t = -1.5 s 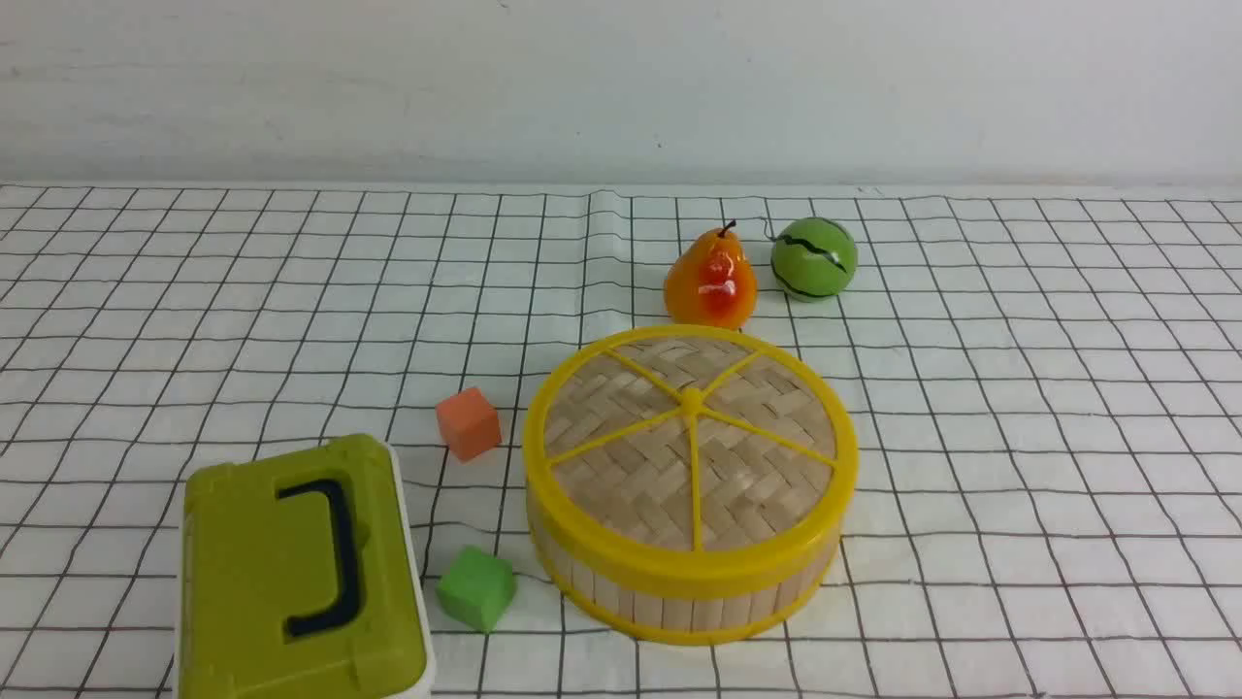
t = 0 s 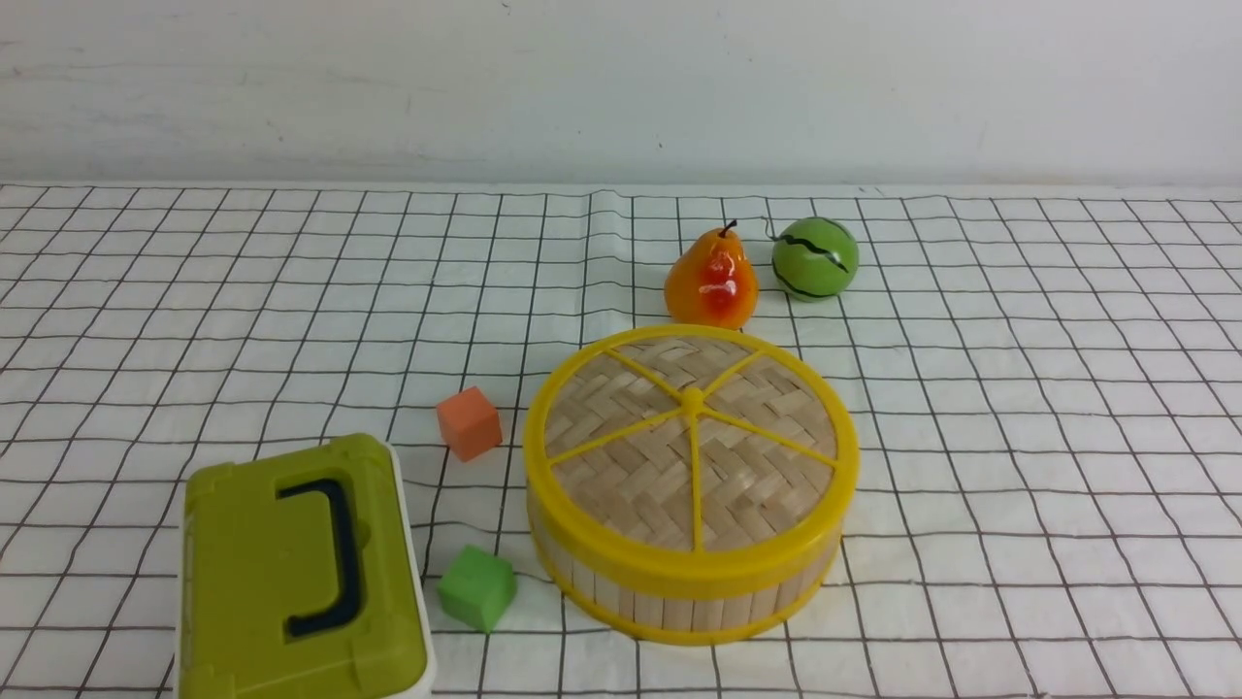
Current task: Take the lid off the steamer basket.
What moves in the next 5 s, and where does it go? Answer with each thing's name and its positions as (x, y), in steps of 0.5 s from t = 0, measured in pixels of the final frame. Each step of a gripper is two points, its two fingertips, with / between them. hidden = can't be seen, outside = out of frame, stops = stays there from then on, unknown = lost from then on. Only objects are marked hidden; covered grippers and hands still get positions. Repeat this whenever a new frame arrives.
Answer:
yellow-rimmed woven steamer lid: (691, 452) (691, 452) (691, 452) (691, 452) (691, 452) (691, 452) (691, 452) (691, 452) (790, 395) (1058, 383) (1035, 488)
robot's right gripper: outside outside outside outside (1206, 518)/(1207, 517) (932, 360)/(936, 356) (710, 382)/(755, 348) (679, 410)/(706, 393) (762, 304)/(777, 294) (1075, 330)/(1094, 325) (1029, 446)/(1046, 443)

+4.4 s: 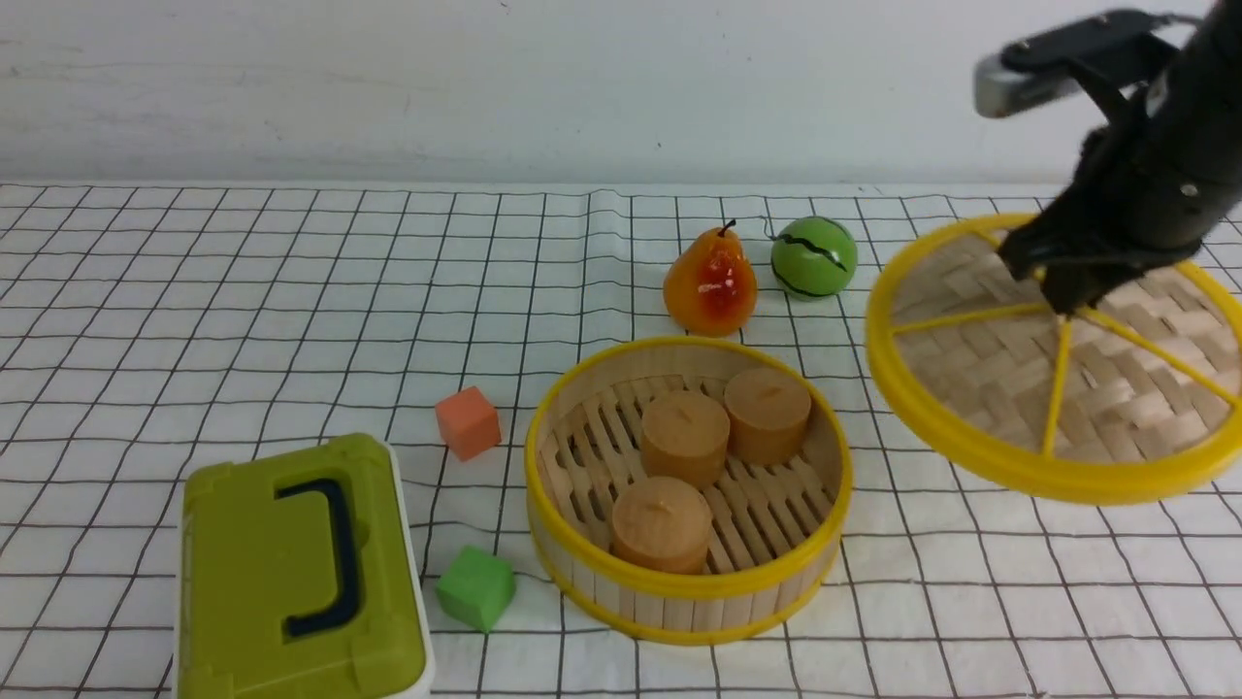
yellow-rimmed woven steamer lid: (1063, 357) (1036, 487) (1032, 493) stops
robot's right gripper: (1055, 292)/(1074, 285) (1035, 434)/(1053, 432) (1023, 444)/(1066, 438) (1170, 286)/(1171, 286) outside outside outside outside stops

